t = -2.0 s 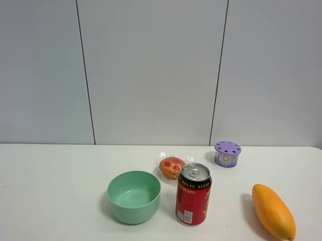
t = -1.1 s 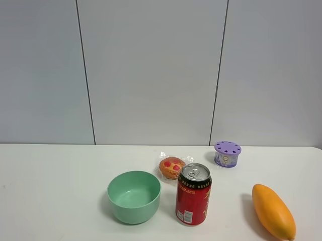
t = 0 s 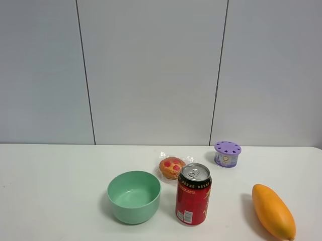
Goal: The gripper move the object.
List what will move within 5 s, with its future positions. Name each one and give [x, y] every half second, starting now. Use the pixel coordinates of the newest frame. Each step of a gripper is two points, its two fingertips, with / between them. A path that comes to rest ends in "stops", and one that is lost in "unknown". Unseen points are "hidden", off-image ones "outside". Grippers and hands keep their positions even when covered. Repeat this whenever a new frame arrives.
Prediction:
orange mango: [273, 211] [273, 211] [273, 211] [273, 211] [273, 211] [273, 211] [273, 211] [276, 212] [283, 214] [255, 117] [178, 78]
black robot gripper: outside outside outside outside outside [251, 197]/[299, 202] [248, 207]/[295, 210] [254, 212]/[292, 212] [261, 214]/[295, 211] [238, 118]/[272, 114] [165, 84]/[189, 74]

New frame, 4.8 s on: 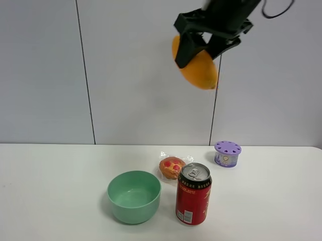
orange mango: [195, 62] [142, 110] [134, 132] [130, 146] [132, 152] [133, 157] [129, 161] stops
black robot gripper: [181, 67]/[210, 58] [133, 119]/[147, 106] [126, 142]/[139, 129] [123, 157]/[136, 144] [125, 161]/[137, 148] [126, 165]/[139, 151] [139, 95]/[160, 81] [200, 45]/[232, 32] outside outside outside

